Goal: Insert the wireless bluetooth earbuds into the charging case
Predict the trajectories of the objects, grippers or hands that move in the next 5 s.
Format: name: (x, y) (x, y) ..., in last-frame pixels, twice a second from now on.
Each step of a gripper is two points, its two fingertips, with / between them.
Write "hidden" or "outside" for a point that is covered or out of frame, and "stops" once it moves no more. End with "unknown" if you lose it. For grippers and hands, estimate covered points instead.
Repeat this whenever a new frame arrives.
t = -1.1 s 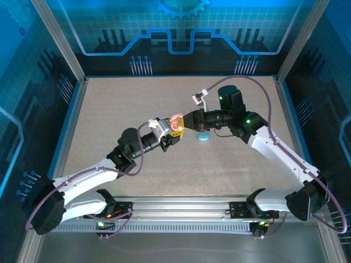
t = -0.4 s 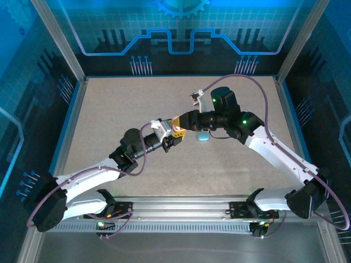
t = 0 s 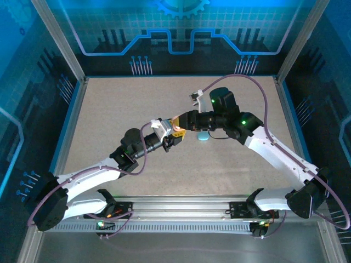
pink charging case: (178, 124) (178, 123) (178, 123) (178, 123) (178, 122) (178, 122) (179, 122) (184, 129) stops
robot's left gripper: (180, 123)/(185, 130) (180, 123)/(185, 129) (180, 122)/(185, 129) (180, 122)/(185, 128) (180, 122)/(185, 128) (180, 122)/(184, 128) (180, 122)/(185, 129) (185, 129)/(188, 136) stops
robot's right gripper: (176, 123)/(178, 123) (175, 123)/(178, 123) (176, 122)/(180, 122) (175, 123)/(179, 123) (174, 125)/(179, 124) (175, 125)/(181, 125) (185, 118)/(191, 117) (185, 111)/(193, 112) (184, 126)/(190, 127) (184, 129)/(187, 132) (185, 128)/(186, 130)

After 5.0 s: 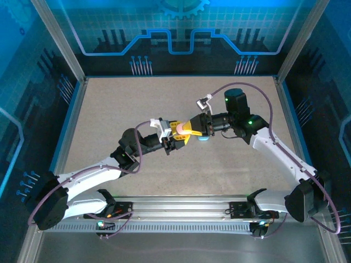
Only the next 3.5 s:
pink charging case: (184, 129) (185, 129) (192, 146) (191, 153) stops
robot's left gripper: (186, 126)/(189, 134) (182, 125)/(189, 138) (164, 120)/(175, 133) (161, 120)/(174, 133) (161, 121)/(174, 133) (139, 116)/(159, 124) (113, 124)/(133, 124) (113, 126)/(131, 125)
robot's right gripper: (185, 128)/(186, 130) (187, 128)/(188, 130) (191, 144)/(194, 147) (190, 150)/(193, 152) (194, 152)/(202, 156) (223, 121)/(241, 122) (231, 128)/(247, 127) (225, 126)/(243, 123)

